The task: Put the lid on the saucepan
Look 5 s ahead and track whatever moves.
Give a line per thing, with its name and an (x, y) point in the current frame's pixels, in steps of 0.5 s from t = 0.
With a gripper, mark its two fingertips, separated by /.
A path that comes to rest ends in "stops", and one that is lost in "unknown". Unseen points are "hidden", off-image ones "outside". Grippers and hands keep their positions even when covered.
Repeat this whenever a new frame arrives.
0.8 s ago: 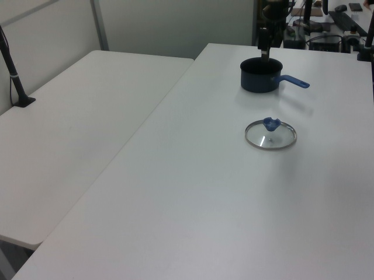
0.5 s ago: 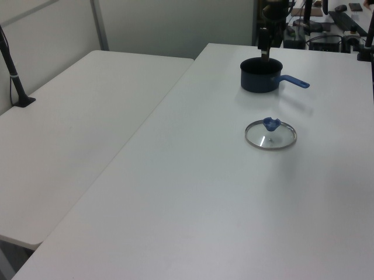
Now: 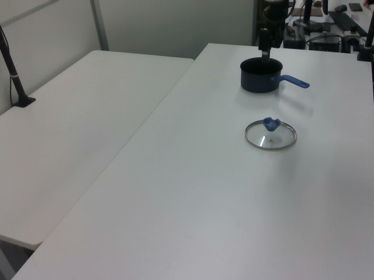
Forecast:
glass lid with blue knob: (271, 134) (271, 134) (271, 134) (271, 134) (271, 134) (271, 133) (266, 121) (255, 97) (247, 69) (252, 60) (257, 58)
gripper: (275, 49)/(266, 62) (279, 71)/(271, 85) (276, 100)/(272, 116) (273, 106)/(270, 120) (272, 117)/(268, 130) (273, 122)/(270, 132) (273, 122)/(270, 131) (255, 81)/(249, 88) (253, 60)/(246, 66) (257, 52)/(251, 58) (264, 49)/(257, 55)

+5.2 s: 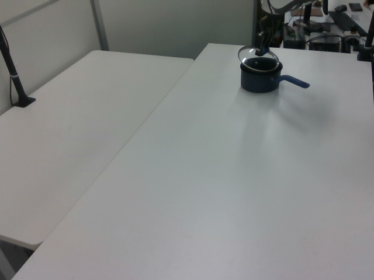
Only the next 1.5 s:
gripper: (265, 51)/(258, 56) (266, 53)/(260, 59) (270, 53)/(261, 61) (258, 45)/(248, 54)

